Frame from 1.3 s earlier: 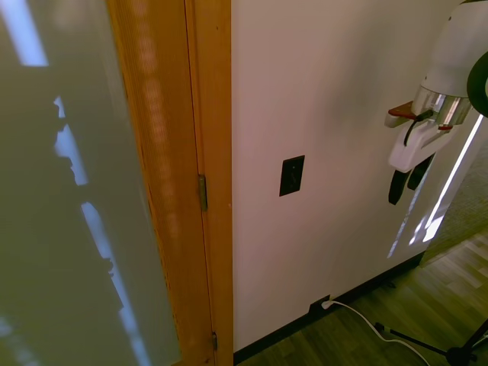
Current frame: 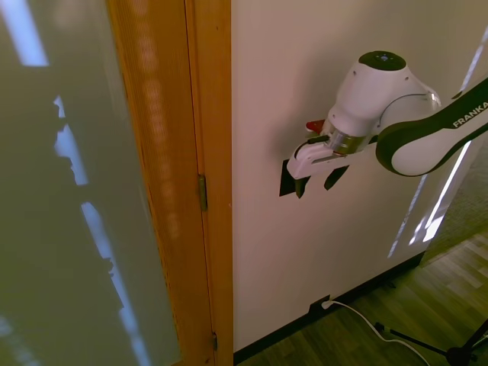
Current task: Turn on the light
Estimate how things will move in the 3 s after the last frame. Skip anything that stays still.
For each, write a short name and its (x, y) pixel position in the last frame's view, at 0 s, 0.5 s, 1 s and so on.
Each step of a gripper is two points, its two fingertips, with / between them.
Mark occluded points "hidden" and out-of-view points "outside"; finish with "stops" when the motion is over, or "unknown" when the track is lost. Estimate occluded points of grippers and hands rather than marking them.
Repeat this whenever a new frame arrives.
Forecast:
robot gripper: (299, 198)/(326, 190) (288, 191)/(315, 183) (285, 191)/(311, 184) (287, 190)/(307, 185) (294, 194)/(303, 192) (309, 181)/(314, 180) (320, 171)/(323, 170)

